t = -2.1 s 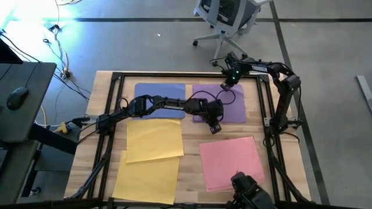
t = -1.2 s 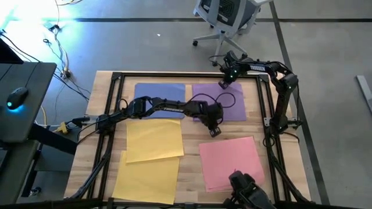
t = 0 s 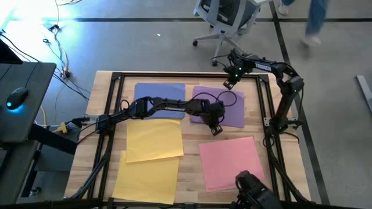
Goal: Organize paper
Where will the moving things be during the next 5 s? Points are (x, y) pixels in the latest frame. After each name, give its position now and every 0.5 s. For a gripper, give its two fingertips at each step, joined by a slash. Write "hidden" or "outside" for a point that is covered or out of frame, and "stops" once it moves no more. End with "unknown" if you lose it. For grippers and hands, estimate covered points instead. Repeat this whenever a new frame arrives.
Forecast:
blue paper stack: (159, 100) (159, 100) (159, 100) (159, 100) (161, 101) (164, 102) (166, 102) stops
robot's left gripper: (217, 124)/(217, 124) (192, 104)/(192, 104) (185, 100)/(185, 100) (185, 104)/(185, 104) (186, 105)/(186, 105) (191, 106)/(191, 106) (193, 106)/(193, 106) (193, 105)/(193, 105) (197, 106)/(197, 106) (200, 107)/(200, 107) (185, 95)/(185, 95)
robot's right gripper: (229, 85)/(229, 85) (240, 98)/(240, 98) (248, 110)/(248, 110) (242, 111)/(242, 111) (240, 107)/(240, 107) (242, 106)/(242, 106) (243, 103)/(243, 103) (253, 105)/(253, 105) (250, 109)/(250, 109) (248, 110)/(248, 110) (243, 106)/(243, 106)

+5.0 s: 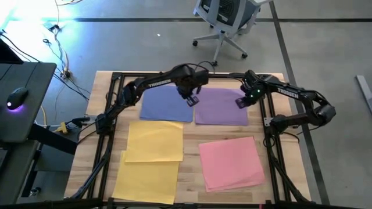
robot's left gripper: (185, 95)/(185, 95) (168, 97)/(168, 97) (159, 105)/(159, 105) (157, 103)/(157, 103) (156, 99)/(156, 99) (154, 105)/(154, 105) (148, 133)/(148, 133) (130, 165)/(130, 165) (135, 186)/(135, 186) (140, 187)/(140, 187) (145, 182)/(145, 182)
robot's right gripper: (243, 106)/(243, 106) (226, 107)/(226, 107) (224, 111)/(224, 111) (226, 110)/(226, 110) (226, 111)/(226, 111) (221, 109)/(221, 109) (200, 136)/(200, 136) (173, 166)/(173, 161) (160, 165)/(161, 158) (161, 157)/(162, 153) (160, 160)/(160, 160)

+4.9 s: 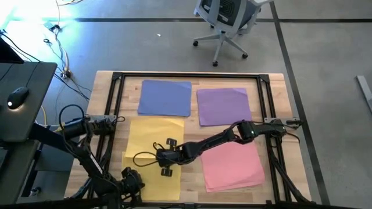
yellow paper: (155, 139) (159, 156) (157, 162) (156, 168) (154, 170) (153, 170) (153, 170) (152, 170) (150, 169) (151, 167) (152, 166)
yellow paper: (150, 175) (152, 172) (150, 171) (149, 171) (148, 171) (148, 172) (148, 172) (148, 172) (148, 171) (150, 168) (151, 167)
robot's left gripper: (144, 183)/(144, 183) (146, 179)/(146, 179) (139, 186)/(139, 186) (119, 187)/(119, 187) (111, 177)/(111, 177) (115, 171)/(115, 171) (115, 168)/(115, 168) (120, 166)/(120, 166) (123, 162)/(123, 162) (123, 162)/(123, 162) (132, 172)/(132, 172)
robot's right gripper: (161, 158)/(161, 158) (161, 173)/(161, 173) (163, 182)/(163, 182) (159, 189)/(159, 189) (150, 181)/(150, 181) (185, 172)/(185, 172) (191, 177)/(191, 177) (186, 173)/(186, 173) (179, 173)/(179, 173) (181, 173)/(181, 173) (172, 180)/(172, 180)

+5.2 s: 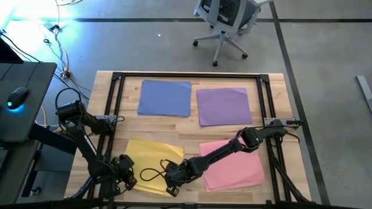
yellow paper: (152, 165) (151, 160) (152, 157) (152, 157) (151, 154) (151, 152) (151, 150) (151, 146) (151, 147) (151, 153) (151, 154)
yellow paper: (151, 167) (151, 161) (152, 158) (152, 157) (151, 154) (151, 152) (151, 150) (151, 146) (151, 147) (151, 153) (151, 154)
robot's left gripper: (133, 174)/(133, 174) (133, 170)/(133, 170) (134, 158)/(134, 158) (150, 135)/(150, 135) (152, 140)/(152, 140) (152, 141)/(152, 141) (154, 144)/(154, 144) (155, 133)/(155, 133) (150, 124)/(150, 124) (155, 132)/(155, 132) (147, 128)/(147, 128)
robot's right gripper: (175, 180)/(175, 180) (177, 170)/(177, 170) (175, 171)/(175, 171) (161, 190)/(161, 190) (161, 180)/(161, 180) (159, 186)/(159, 186) (161, 170)/(161, 170) (160, 176)/(160, 176) (160, 166)/(160, 166) (162, 171)/(162, 171) (187, 156)/(187, 156)

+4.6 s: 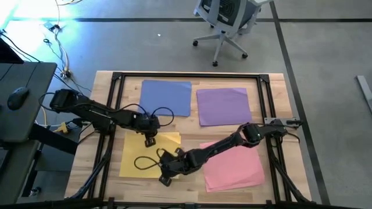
yellow paper: (151, 154) (151, 155) (152, 158) (154, 162) (154, 162) (154, 162) (155, 161) (156, 160) stops
yellow paper: (151, 154) (151, 155) (152, 158) (154, 162) (154, 162) (154, 162) (155, 161) (156, 160) stops
robot's left gripper: (156, 133)/(156, 133) (145, 128)/(145, 128) (148, 136)/(148, 136) (148, 138)/(148, 138) (143, 141)/(143, 141) (118, 164)/(118, 164) (119, 163)/(119, 164) (127, 156)/(127, 156) (129, 153)/(129, 153) (131, 156)/(131, 156) (148, 160)/(148, 160)
robot's right gripper: (164, 168)/(164, 168) (188, 155)/(188, 155) (181, 152)/(181, 152) (182, 151)/(182, 151) (187, 163)/(187, 163) (187, 163)/(187, 163) (190, 160)/(190, 160) (186, 164)/(186, 164) (189, 167)/(189, 167) (190, 165)/(190, 165) (186, 170)/(186, 170)

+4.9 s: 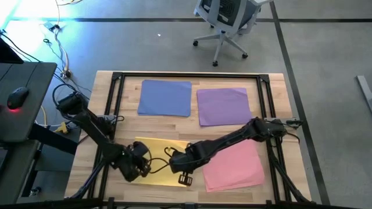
pink paper stack: (231, 164) (231, 164) (231, 164) (231, 164) (229, 167) (228, 170) (226, 170) (224, 167) (224, 164) stops
robot's left gripper: (148, 161)/(148, 161) (144, 161)/(144, 161) (143, 165)/(143, 165) (144, 166)/(144, 166) (142, 168)/(142, 168) (142, 169)/(142, 169) (142, 169)/(142, 169) (142, 169)/(142, 169) (144, 165)/(144, 165) (149, 156)/(149, 156) (144, 118)/(144, 118)
robot's right gripper: (185, 169)/(185, 169) (202, 184)/(202, 184) (240, 207)/(240, 207) (241, 184)/(241, 184) (245, 170)/(245, 170) (239, 177)/(239, 177) (236, 177)/(236, 177) (235, 174)/(235, 174) (234, 177)/(234, 177) (231, 166)/(231, 166) (250, 129)/(250, 129)

